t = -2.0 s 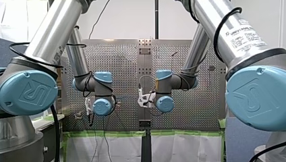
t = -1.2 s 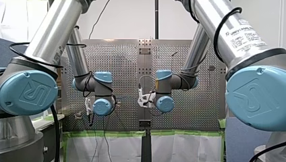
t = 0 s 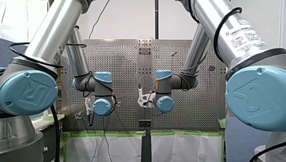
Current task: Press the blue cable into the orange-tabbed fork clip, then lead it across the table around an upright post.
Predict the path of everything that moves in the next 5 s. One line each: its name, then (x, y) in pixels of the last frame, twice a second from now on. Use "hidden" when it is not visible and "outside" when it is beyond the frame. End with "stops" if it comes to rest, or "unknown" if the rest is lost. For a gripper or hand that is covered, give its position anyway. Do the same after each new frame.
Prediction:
blue cable: (102, 130) (102, 130) (101, 131) (100, 132) (99, 133) (99, 133) (96, 132) (96, 130) (94, 131) (90, 132) (92, 135)
robot's left gripper: (112, 99) (112, 99) (111, 104) (111, 106) (111, 106) (110, 107) (101, 111) (103, 104) (96, 103) (92, 106) (96, 112)
robot's right gripper: (153, 95) (153, 95) (153, 95) (153, 95) (148, 104) (151, 117) (148, 98) (148, 99) (148, 106) (150, 108) (150, 105)

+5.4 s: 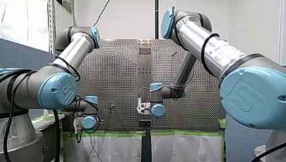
blue cable: (93, 137) (92, 137) (93, 137) (94, 135) (95, 133) (97, 132) (97, 131) (98, 131) (98, 132) (100, 133) (101, 133)
robot's left gripper: (96, 120) (97, 119) (97, 121) (98, 115) (100, 112) (101, 112) (101, 110) (101, 111) (103, 114) stops

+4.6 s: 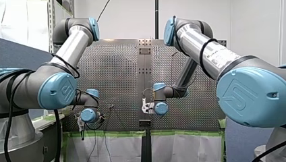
robot's left gripper: (102, 118) (102, 116) (106, 109) (105, 100) (103, 109) (103, 110) (103, 110) (104, 110) (108, 110) (113, 107) (116, 104)

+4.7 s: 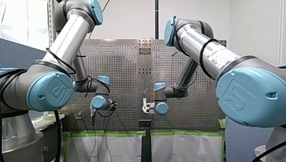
blue cable: (102, 131) (103, 131) (103, 131) (103, 131) (103, 131) (103, 130) (105, 128) (107, 123) (108, 120) (110, 116) (111, 113)
robot's left gripper: (114, 106) (118, 106) (118, 108) (117, 108) (116, 108) (116, 108) (119, 102) (124, 89) (128, 85) (131, 71) (133, 63)
robot's right gripper: (156, 106) (156, 106) (156, 107) (156, 107) (156, 107) (156, 107) (157, 99) (157, 85) (160, 70) (161, 62) (161, 57)

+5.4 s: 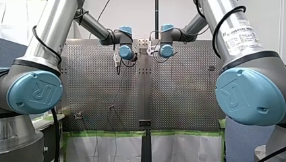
blue cable: (112, 110) (112, 107) (117, 104) (119, 102) (122, 102) (124, 103) (125, 104) (125, 105) (127, 104) (129, 102) (130, 100)
robot's left gripper: (135, 57) (139, 49) (143, 42) (147, 39) (152, 44) (157, 49) (160, 60) (160, 62) (158, 62) stops
robot's right gripper: (161, 51) (164, 42) (172, 40) (177, 39) (183, 40) (188, 41) (191, 47) (193, 55) (193, 64) (194, 74) (196, 80)

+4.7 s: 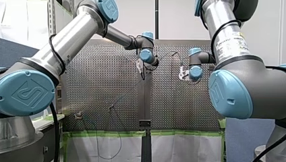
blue cable: (130, 102) (130, 100) (130, 98) (132, 97) (133, 96) (134, 95) (135, 94) stops
robot's right gripper: (194, 77) (198, 81) (200, 86) (202, 90) (205, 92) (207, 95) (207, 101) (207, 109) (206, 112) (207, 116) (204, 119)

